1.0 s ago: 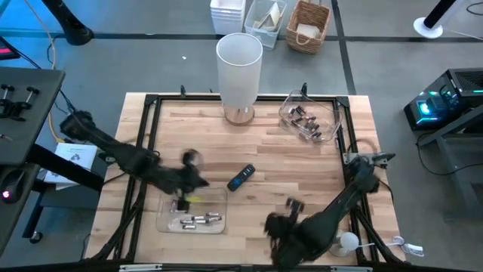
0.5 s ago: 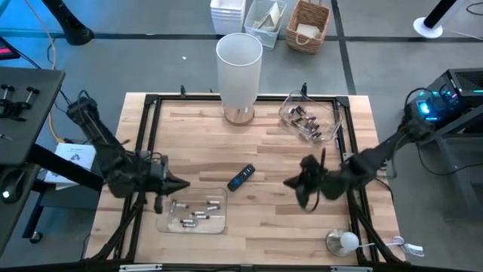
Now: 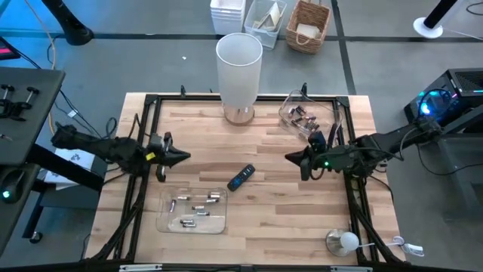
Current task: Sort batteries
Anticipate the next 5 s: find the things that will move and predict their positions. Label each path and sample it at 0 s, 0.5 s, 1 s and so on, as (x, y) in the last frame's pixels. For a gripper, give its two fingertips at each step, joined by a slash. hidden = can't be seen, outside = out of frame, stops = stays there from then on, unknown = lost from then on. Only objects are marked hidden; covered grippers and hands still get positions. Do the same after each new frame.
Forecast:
silver battery: (198, 208) (198, 197) stops
robot's right gripper: (286, 156)/(286, 156) (296, 161)/(296, 161) (295, 154)/(295, 154) (296, 161)/(296, 161) (297, 170)/(297, 170) (303, 162)/(303, 162) stops

